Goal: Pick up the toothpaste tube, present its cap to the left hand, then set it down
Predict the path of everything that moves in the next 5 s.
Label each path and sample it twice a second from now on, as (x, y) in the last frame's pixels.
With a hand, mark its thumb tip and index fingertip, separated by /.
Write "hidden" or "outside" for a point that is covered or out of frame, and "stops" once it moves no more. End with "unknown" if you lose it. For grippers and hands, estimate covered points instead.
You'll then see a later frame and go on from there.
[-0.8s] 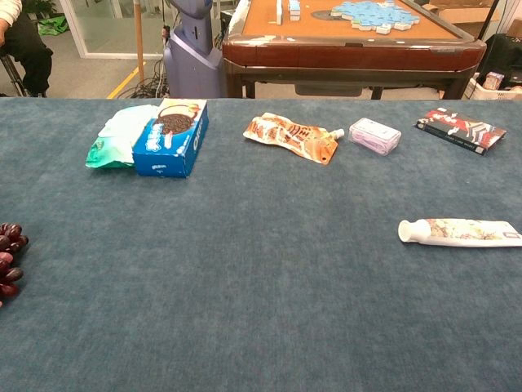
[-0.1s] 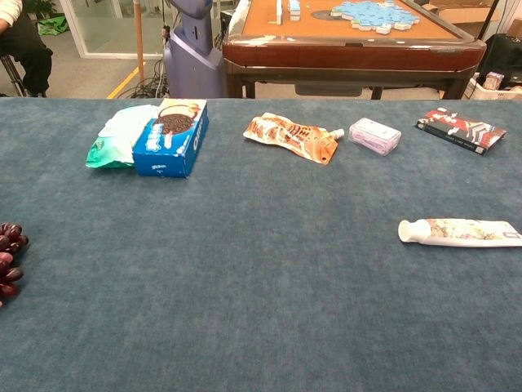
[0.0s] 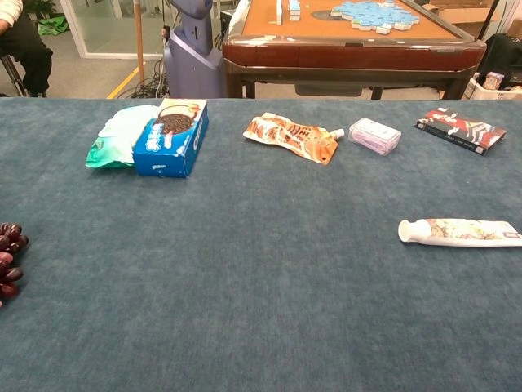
floral toothpaste tube: (463, 233) (463, 233) (463, 233) (463, 233) (463, 236) (455, 222) (434, 204) (415, 186) (398, 179) (369, 187) (331, 194)
left robot hand: outside outside outside outside outside outside outside (3, 177)/(41, 116) (39, 201)/(117, 144) (102, 215)/(194, 172) (133, 212)/(227, 181)
right robot hand: outside (496, 238)/(463, 198) (467, 248)/(442, 212) (454, 251)/(433, 219) (452, 251)/(435, 222) (438, 234)/(424, 201) (418, 218)/(406, 186) (403, 203)/(391, 172) (390, 198)/(373, 168) (363, 207)/(341, 178) (324, 214)/(303, 185)

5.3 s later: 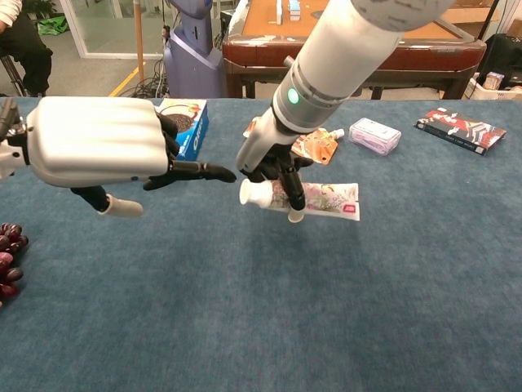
floral toothpaste tube: (302, 198) (287, 198) (288, 199) (286, 202) (292, 206) (291, 203) (315, 195) (359, 188) (342, 221) stops
left robot hand: (140, 210)/(234, 178) (137, 212)/(232, 182) (132, 215)/(229, 188) (131, 216)/(226, 190) (132, 211)/(226, 185) (128, 207)/(220, 179) (98, 202)/(190, 166) (55, 193)/(148, 147) (42, 194)/(131, 144) (16, 176)/(90, 112) outside
right robot hand: (294, 217)/(276, 188) (277, 217)/(260, 187) (273, 216)/(258, 186) (269, 219)/(256, 187) (276, 222)/(262, 190) (279, 221)/(264, 191) (307, 215)/(290, 186) (354, 208)/(333, 180) (348, 203)/(324, 185) (385, 147)/(318, 100) (520, 127)/(506, 99)

